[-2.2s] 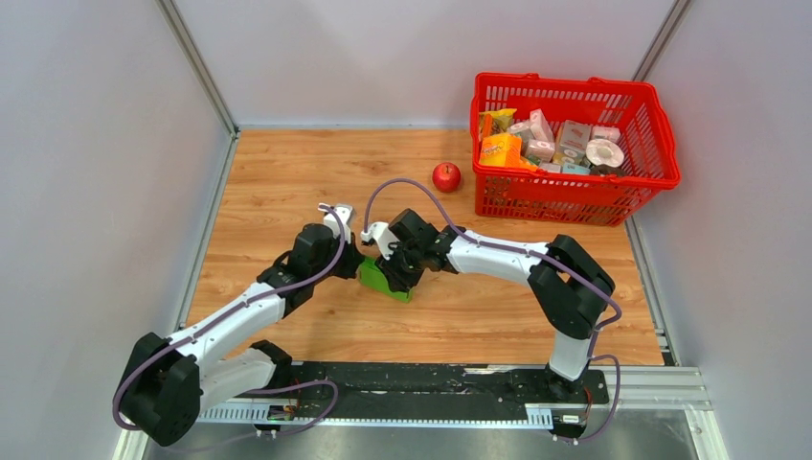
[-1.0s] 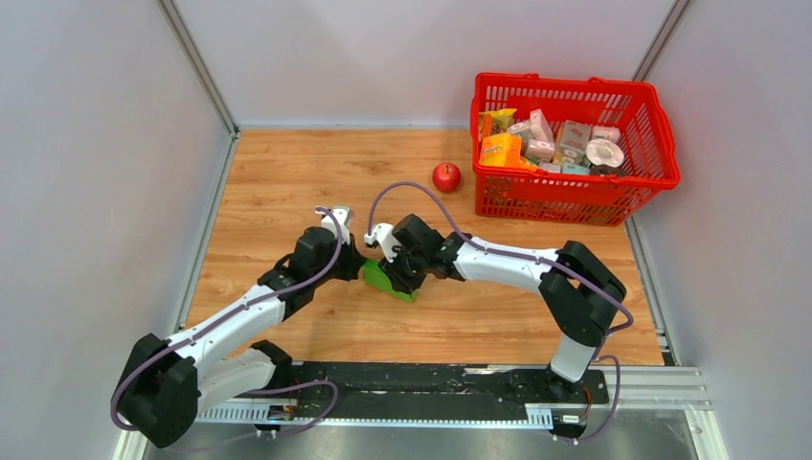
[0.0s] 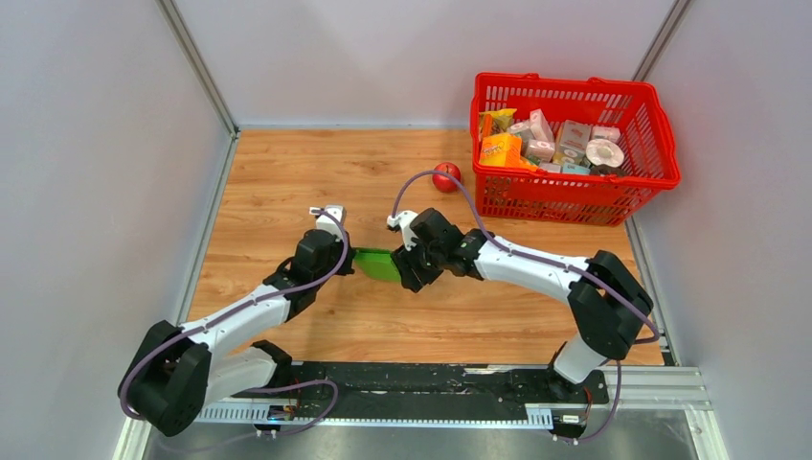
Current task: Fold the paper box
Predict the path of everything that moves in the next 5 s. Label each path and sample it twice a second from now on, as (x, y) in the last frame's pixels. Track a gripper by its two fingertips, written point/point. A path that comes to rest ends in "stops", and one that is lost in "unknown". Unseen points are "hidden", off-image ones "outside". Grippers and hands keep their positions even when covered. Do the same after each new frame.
green paper box: (381, 266) (383, 250) (378, 250) (374, 250) (372, 250) (372, 250) (373, 249) (375, 249) (379, 249) (390, 248) (403, 245)
robot's left gripper: (355, 252)/(355, 252) (354, 265)/(354, 265) (345, 253)/(364, 253) (334, 240)/(349, 236) (337, 250)/(354, 242) (347, 251)/(360, 246) (353, 252)/(362, 248) (354, 252)/(367, 248) (362, 251)/(369, 249) (372, 253)/(379, 252) (400, 239)/(408, 238)
robot's right gripper: (404, 285)/(418, 272) (415, 276)/(436, 265) (406, 264)/(427, 258) (383, 244)/(395, 244) (368, 248)/(373, 249) (367, 246)/(374, 247) (383, 244)/(400, 244) (390, 249)/(399, 250) (392, 249)/(396, 250) (399, 249)/(402, 249) (407, 259)/(410, 260)

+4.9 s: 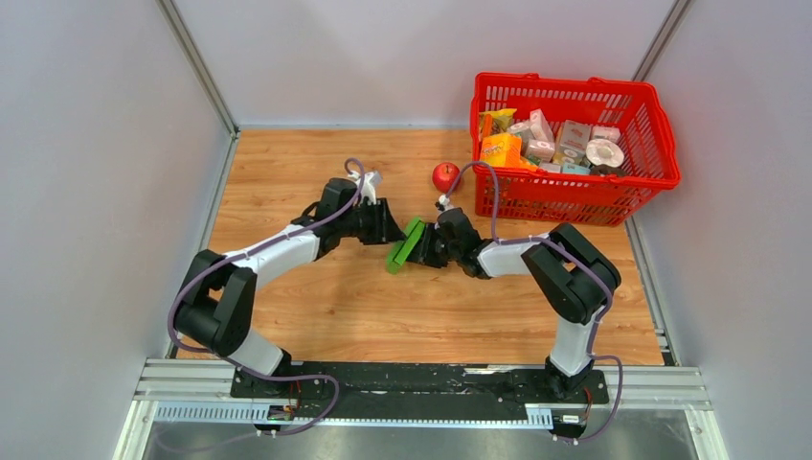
green paper box: (406, 244) (383, 256) (374, 260) (376, 259) (374, 258) (373, 257) (373, 257) (375, 254) (377, 251) (398, 263) (418, 278)
robot's left gripper: (398, 238)/(406, 237) (398, 248)/(410, 248) (374, 244)/(382, 245) (372, 260)/(377, 261) (371, 259)/(377, 260) (335, 252)/(355, 246) (344, 267)/(361, 256) (356, 264)/(369, 252) (370, 259)/(374, 255) (384, 260)/(387, 258) (409, 280)/(410, 281)
robot's right gripper: (407, 258)/(410, 258) (408, 264)/(413, 265) (405, 259)/(421, 259) (385, 243)/(401, 242) (388, 254)/(399, 254) (385, 255)/(393, 254) (387, 254)/(394, 253) (391, 253)/(398, 252) (390, 254)/(401, 252) (416, 254)/(439, 245) (426, 266)/(437, 263)

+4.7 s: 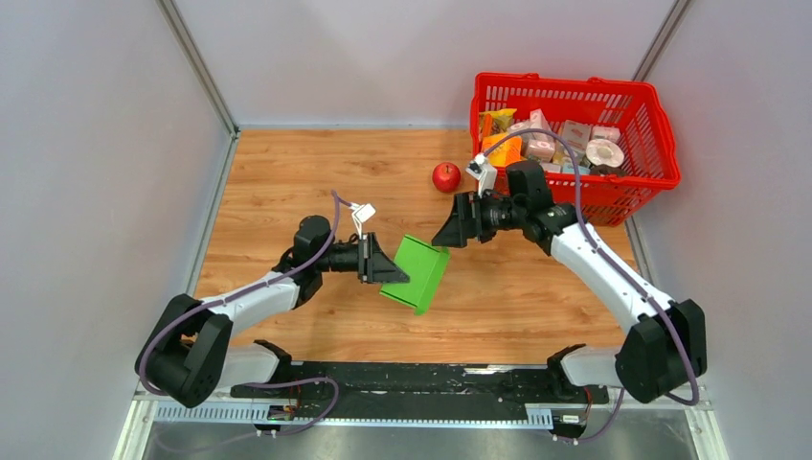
green paper box: (416, 273) (420, 283) (424, 284) (428, 274) (436, 272) (436, 273) (424, 278) (409, 284) (409, 301) (412, 304) (409, 290)
robot's left gripper: (406, 276)/(407, 276) (413, 287)/(414, 288) (385, 263)/(399, 270) (392, 273)/(408, 300) (419, 276)/(427, 307) (426, 272)/(430, 286) (412, 272)/(415, 280) (402, 282)/(406, 289) (404, 300)/(407, 307) (405, 297)/(409, 308) (355, 253)/(371, 262)
robot's right gripper: (432, 243)/(451, 236) (427, 272)/(432, 271) (429, 273)/(432, 275) (435, 267)/(439, 275) (443, 267)/(446, 276) (440, 271)/(443, 280) (440, 249)/(460, 275) (424, 277)/(440, 256) (413, 306)/(418, 276) (413, 305)/(413, 296) (411, 291)/(413, 283)

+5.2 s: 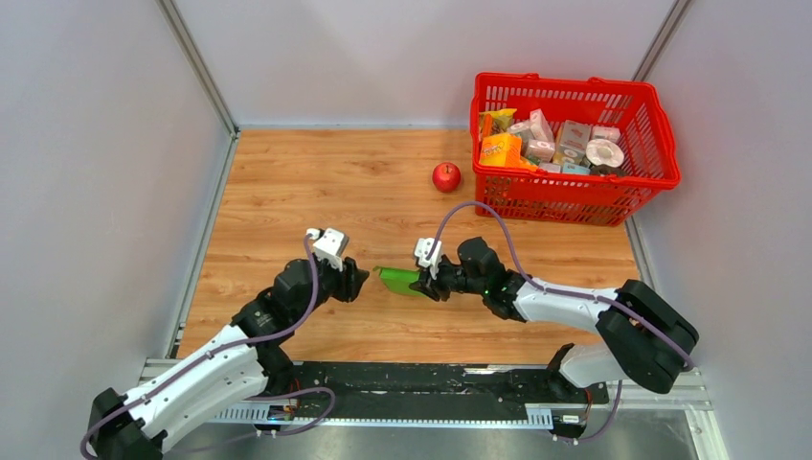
robot's left gripper: (354, 265)/(368, 271) (369, 264)/(381, 272) (373, 261)/(381, 267) (377, 264)/(379, 265) stops

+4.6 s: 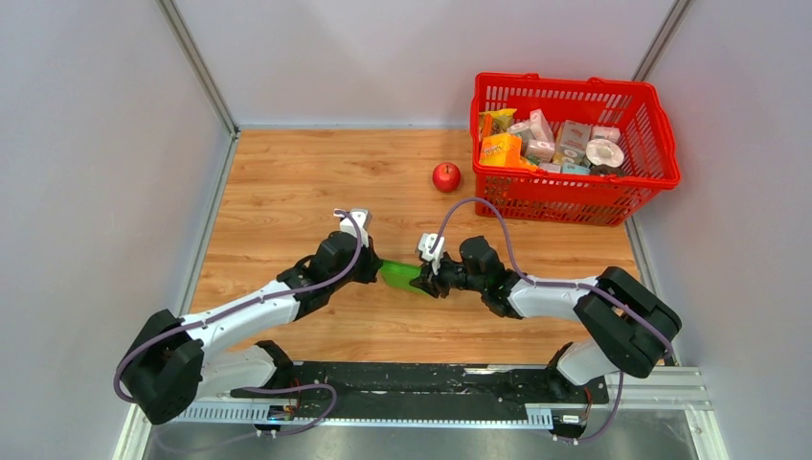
robot's right gripper: (409, 282)/(412, 274) (405, 278)/(412, 264) (402, 279)/(405, 271) (401, 279)/(404, 272) (401, 279)/(404, 271) (402, 278)/(405, 271) (407, 276)/(422, 260) (431, 278)/(443, 274) (433, 282)/(436, 281) (438, 277)/(438, 277) (432, 279)/(443, 277)

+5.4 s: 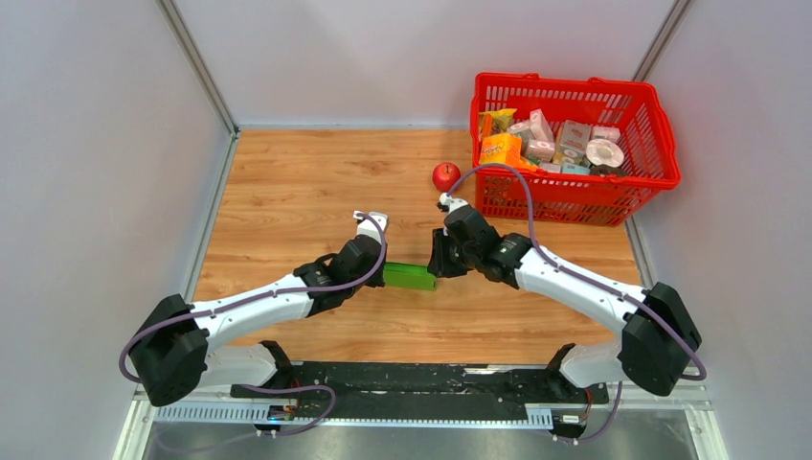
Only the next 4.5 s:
robot's left gripper: (382, 266)/(382, 266) (383, 266)/(383, 266) (382, 267)/(382, 267) (380, 267)/(380, 267) (378, 268)/(378, 268) (377, 272)/(383, 273) (365, 269)/(373, 271) (388, 264)/(390, 265) (386, 250)/(394, 253) (388, 257)/(397, 264)
robot's right gripper: (430, 269)/(435, 268) (435, 264)/(435, 264) (433, 269)/(434, 269) (407, 256)/(419, 266) (405, 258)/(410, 267) (405, 257)/(405, 258) (404, 253)/(405, 254) stops

